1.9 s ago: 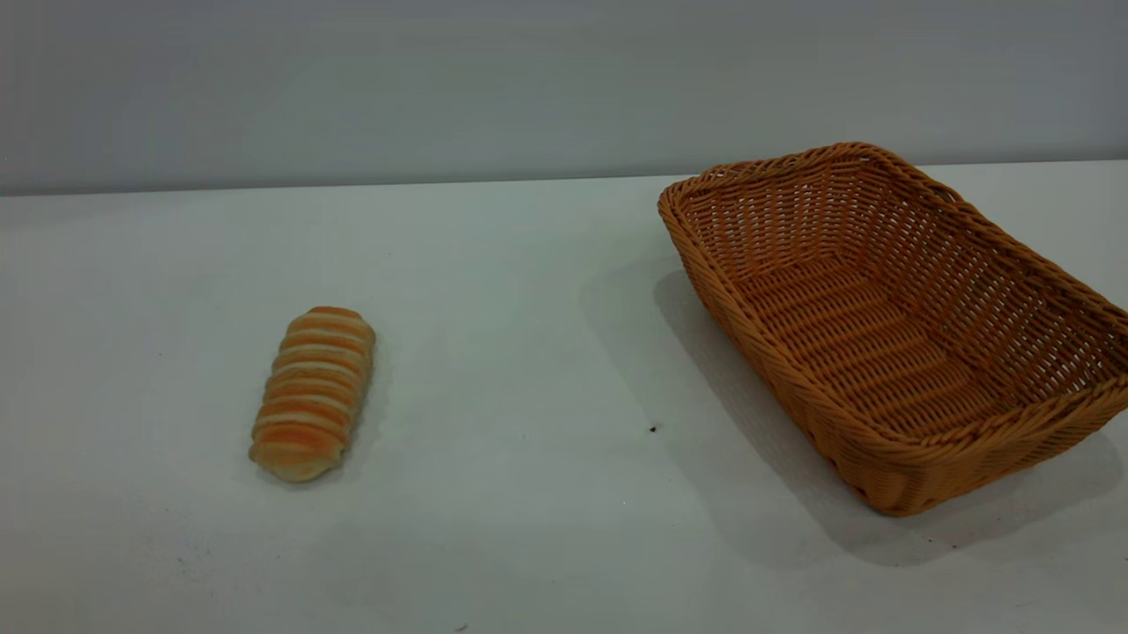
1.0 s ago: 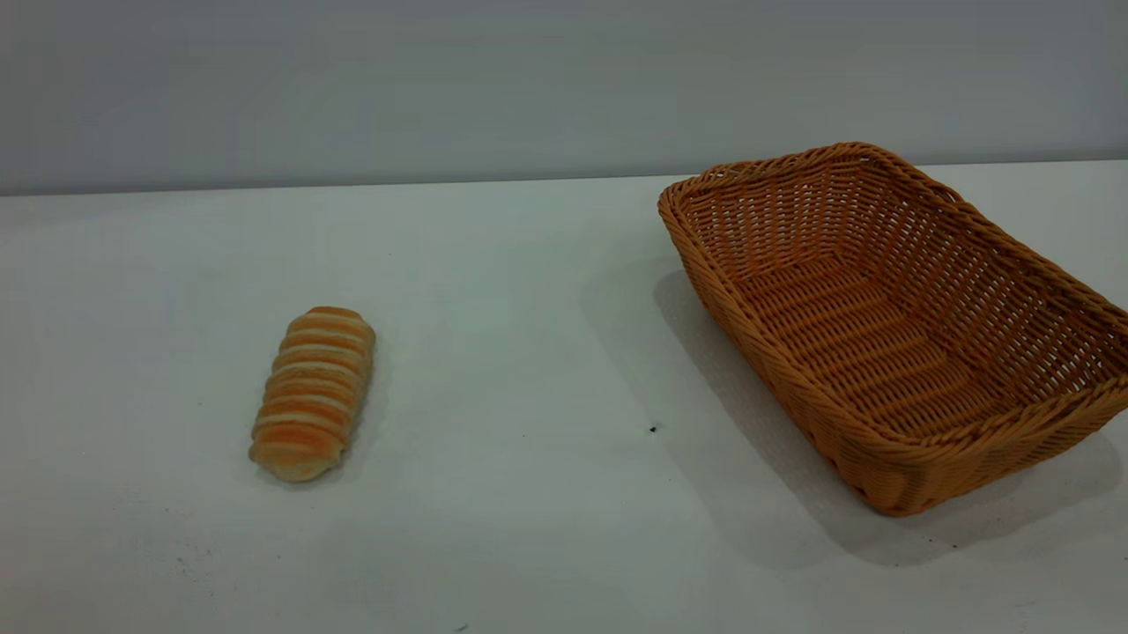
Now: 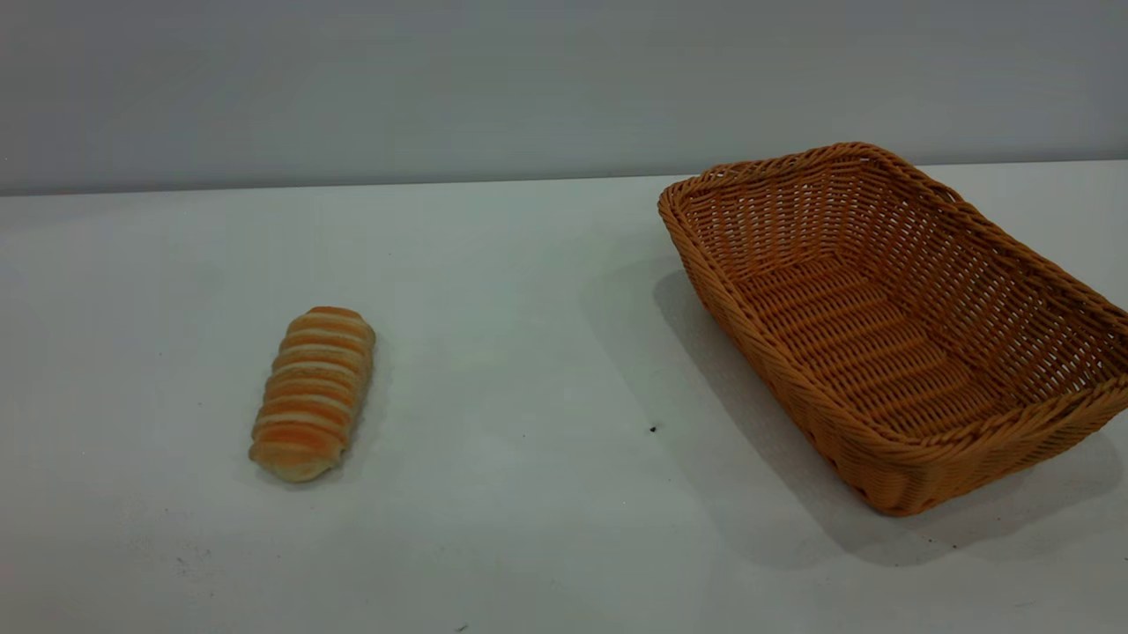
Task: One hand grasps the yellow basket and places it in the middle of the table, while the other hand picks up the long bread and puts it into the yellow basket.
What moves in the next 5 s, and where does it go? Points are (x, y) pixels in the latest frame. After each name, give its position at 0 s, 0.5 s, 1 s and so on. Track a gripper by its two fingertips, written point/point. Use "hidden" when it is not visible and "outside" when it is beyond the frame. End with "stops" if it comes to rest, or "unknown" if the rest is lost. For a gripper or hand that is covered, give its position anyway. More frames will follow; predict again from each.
woven wicker basket: (895, 328) (895, 328) (895, 328) (895, 328) (895, 328) (895, 328) (831, 340) (753, 360) (657, 393) (580, 419) (580, 419)
robot's right gripper: outside outside outside (1050, 251)/outside (1022, 339)/outside (997, 400)/(1095, 456) (992, 435)/(1015, 450) (964, 389)/(971, 392) (833, 366)/(839, 369) (779, 390)/(811, 398) (765, 291)/(842, 297)

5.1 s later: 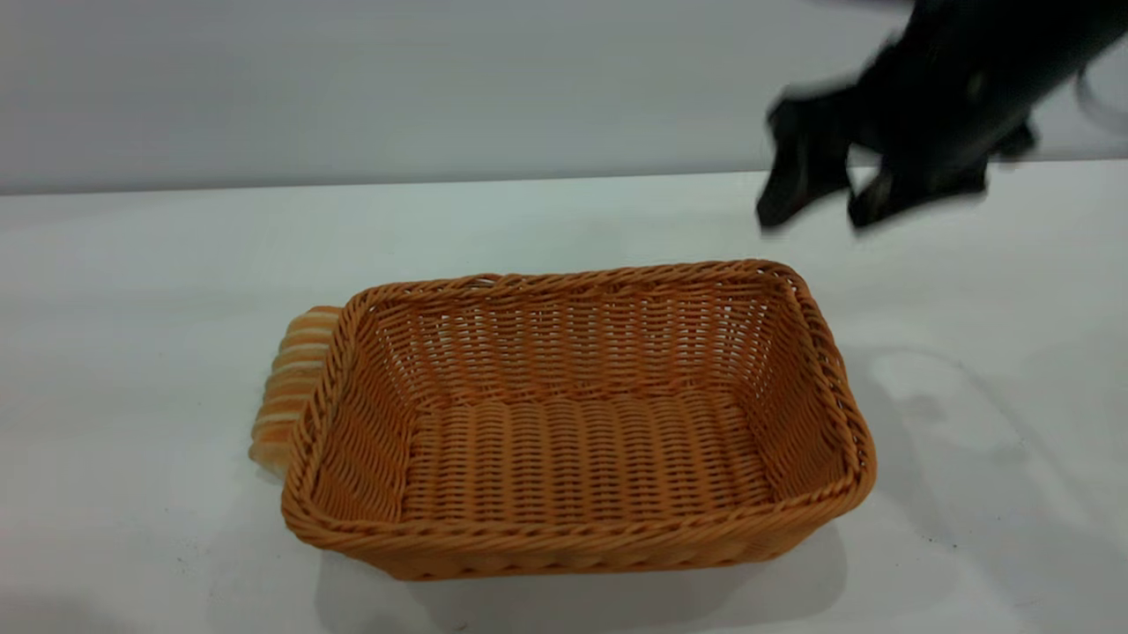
long ridged bread: (314, 393) (314, 393) (314, 393) (314, 393) (314, 393) (309, 384) (282, 273) (375, 231) (467, 307) (555, 380) (555, 380)
robot's left gripper: outside outside/(65, 302) (95, 342)/(174, 332) (185, 367)/(253, 360) (255, 416)/(317, 412) (288, 408)/(297, 408) (220, 273)/(229, 273) (386, 242)/(395, 243) (504, 349)/(513, 352) (481, 311)/(559, 339) outside
robot's right gripper: (771, 210)/(849, 213) outside outside outside outside outside outside outside outside outside outside

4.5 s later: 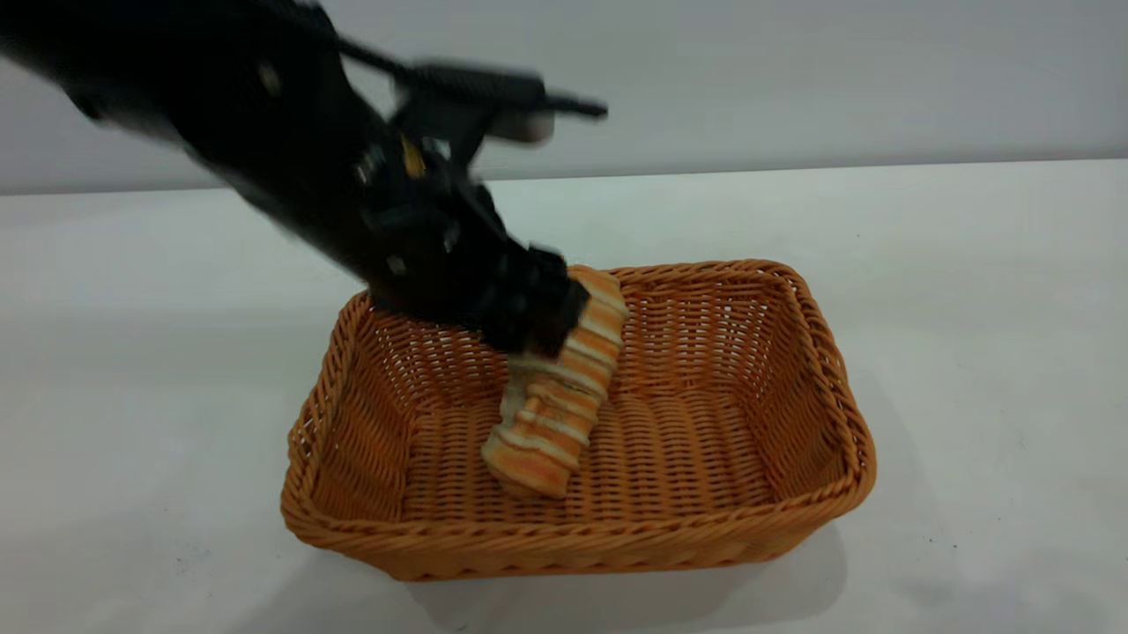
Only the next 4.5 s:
robot's left gripper: (484, 321)/(561, 347) outside outside outside outside outside outside outside outside outside

